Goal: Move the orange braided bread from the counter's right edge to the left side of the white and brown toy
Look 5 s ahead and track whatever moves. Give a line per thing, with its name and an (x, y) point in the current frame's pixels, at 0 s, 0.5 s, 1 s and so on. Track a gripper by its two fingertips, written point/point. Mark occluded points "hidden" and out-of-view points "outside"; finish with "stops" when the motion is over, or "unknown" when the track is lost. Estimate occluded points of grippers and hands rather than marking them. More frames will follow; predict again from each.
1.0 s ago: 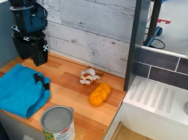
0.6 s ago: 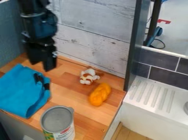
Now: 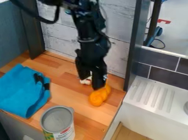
orange braided bread: (100, 94) (100, 95) (102, 96) (104, 96) (102, 93) (82, 70) (49, 51) (54, 59) (57, 64) (59, 69) (61, 70)
black robot gripper: (84, 79)/(98, 89) (92, 84)/(106, 94) (95, 90)/(110, 100) (98, 93)/(112, 104) (96, 89)/(110, 100) (76, 66)/(90, 75) (43, 49)/(57, 55) (47, 60)/(61, 63) (50, 66)/(64, 68) (52, 70)/(66, 72) (45, 68)/(60, 71)

